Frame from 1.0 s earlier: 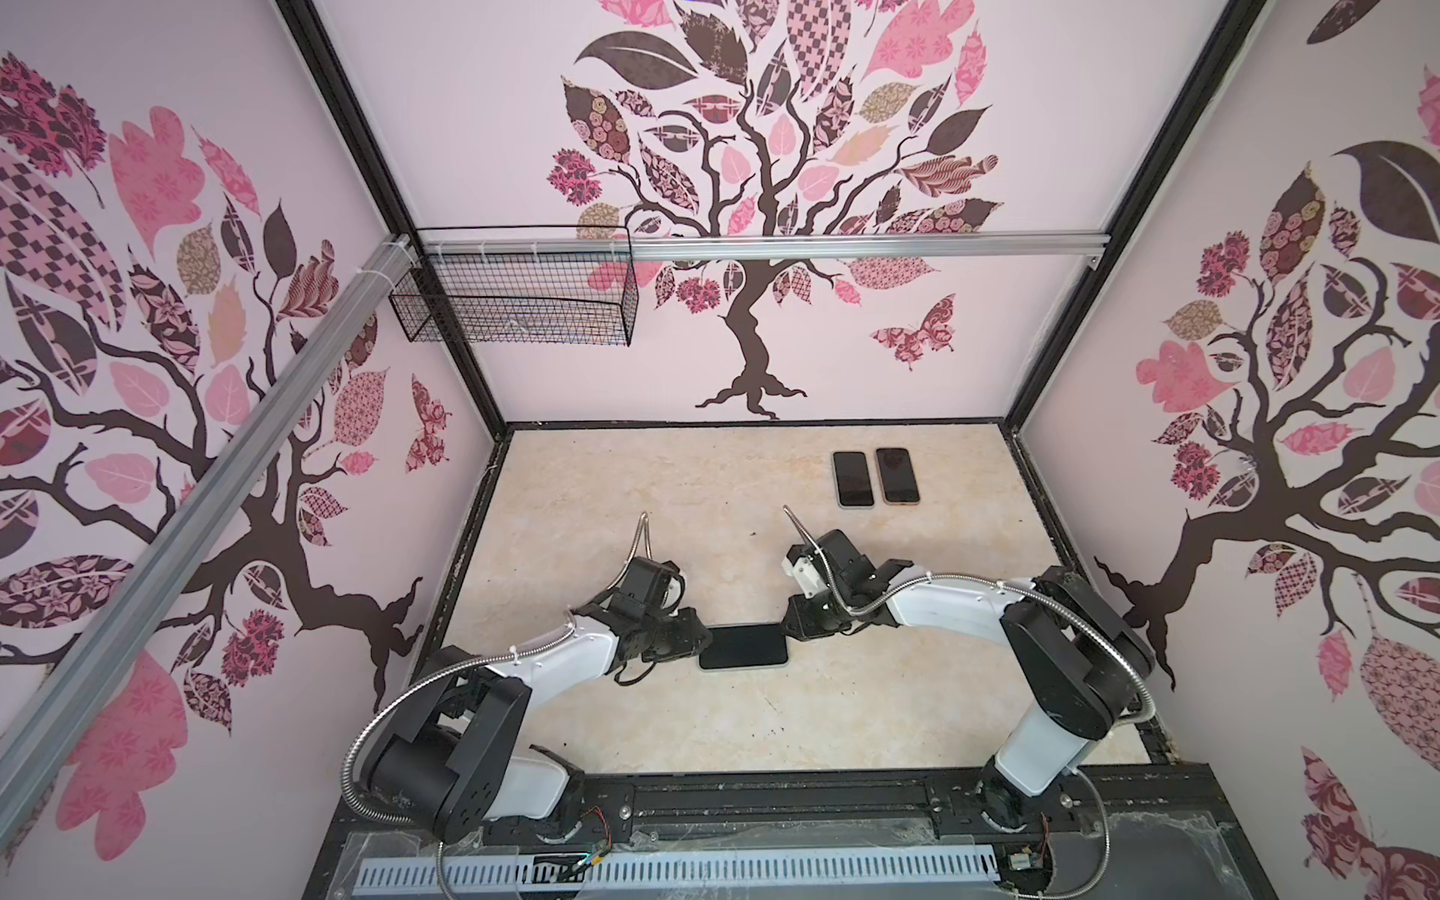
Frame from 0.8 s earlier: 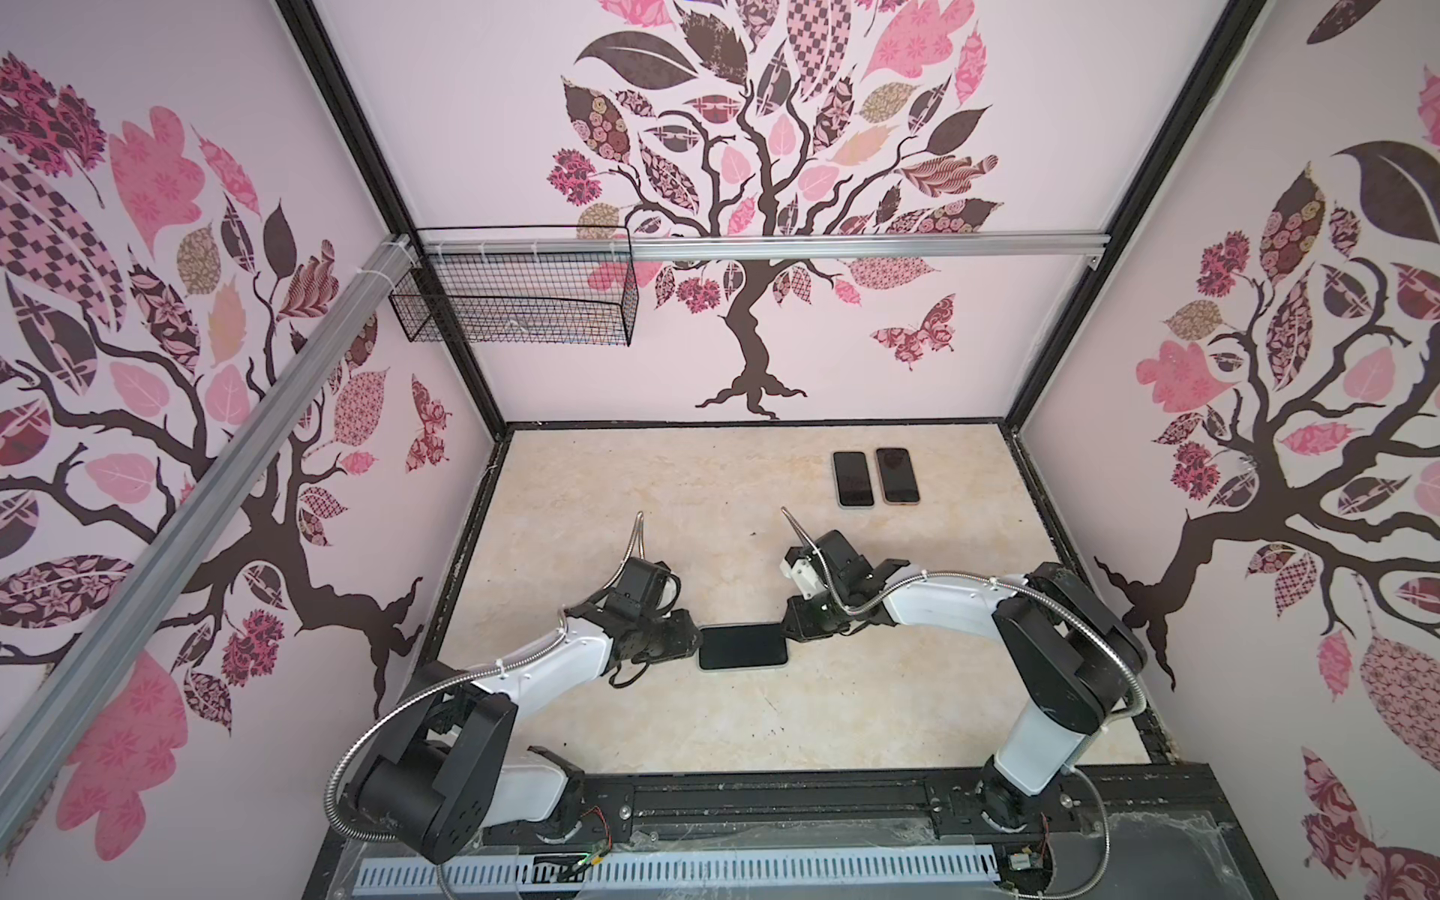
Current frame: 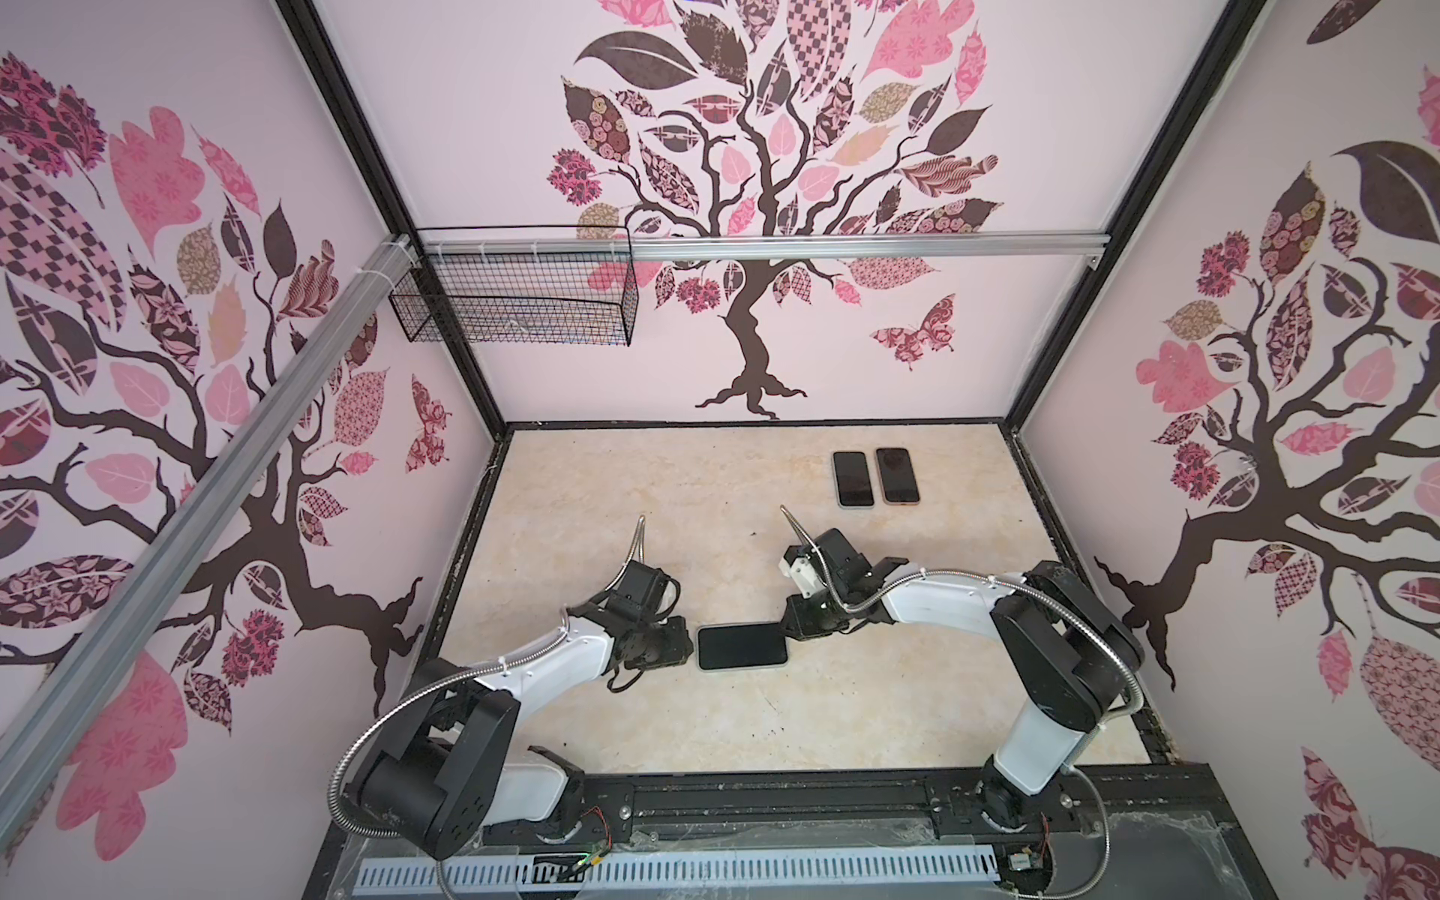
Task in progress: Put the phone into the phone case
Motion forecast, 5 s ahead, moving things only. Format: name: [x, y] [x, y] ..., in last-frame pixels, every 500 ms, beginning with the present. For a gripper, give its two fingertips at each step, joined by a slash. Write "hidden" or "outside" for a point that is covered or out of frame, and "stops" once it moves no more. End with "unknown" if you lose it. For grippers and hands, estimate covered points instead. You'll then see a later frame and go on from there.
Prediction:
black phone in case: [742, 646] [742, 646] [742, 646] [742, 646] [742, 646] [742, 646] [742, 646] [742, 645] [746, 632] [762, 575] [778, 517]
robot's left gripper: [677, 650]/[692, 648] [691, 649]/[703, 647] [697, 647]/[706, 646] [698, 647]/[706, 645] [686, 641]/[705, 636] [623, 631]/[671, 609] [593, 639]/[642, 610] [590, 643]/[639, 614] [589, 645]/[638, 616] [593, 645]/[642, 617] [601, 646]/[651, 622]
robot's right gripper: [779, 631]/[787, 630] [779, 629]/[785, 628] [777, 625]/[782, 624] [769, 622]/[774, 620] [767, 625]/[794, 607] [734, 616]/[754, 577] [734, 660]/[745, 608] [745, 673]/[752, 620] [743, 659]/[754, 619] [743, 626]/[770, 599] [763, 524]/[800, 515]

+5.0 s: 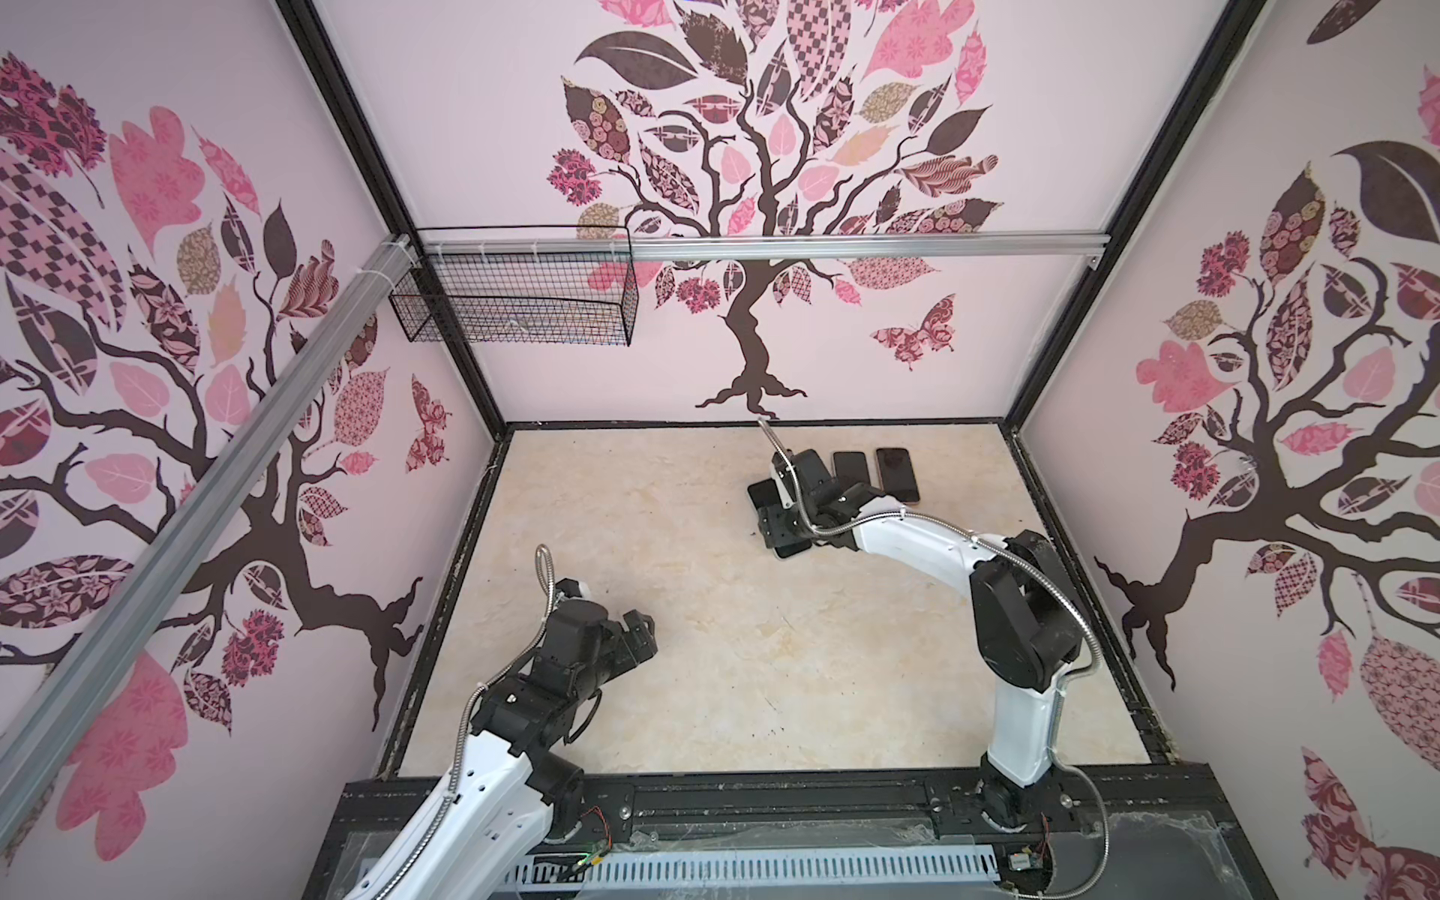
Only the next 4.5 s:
black phone in case: [778, 517] [799, 475] stops
robot's left gripper: [601, 646]/[651, 622] [607, 645]/[657, 623] [611, 642]/[661, 622] [602, 643]/[653, 621] [574, 610]/[631, 591] [532, 575]/[589, 556] [519, 560]/[574, 543] [524, 549]/[578, 533] [536, 541]/[589, 530] [543, 535]/[596, 526]
robot's right gripper: [763, 524]/[800, 515] [785, 477]/[821, 477] [792, 471]/[827, 474] [790, 476]/[824, 479] [785, 480]/[829, 483] [836, 479]/[888, 474] [923, 548]/[979, 555] [929, 536]/[984, 548] stops

